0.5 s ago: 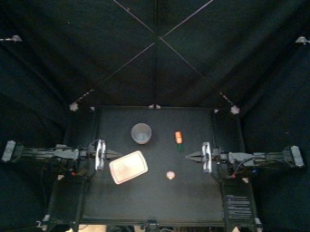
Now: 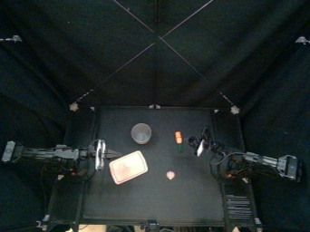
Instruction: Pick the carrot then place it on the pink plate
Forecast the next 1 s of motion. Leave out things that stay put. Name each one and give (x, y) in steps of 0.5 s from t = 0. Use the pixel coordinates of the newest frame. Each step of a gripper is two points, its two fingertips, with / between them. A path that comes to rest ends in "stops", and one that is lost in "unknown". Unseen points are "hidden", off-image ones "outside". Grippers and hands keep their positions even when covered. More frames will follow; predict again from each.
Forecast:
right gripper: (188, 139)/(187, 141) (183, 137)/(179, 143) (180, 136)/(175, 142)

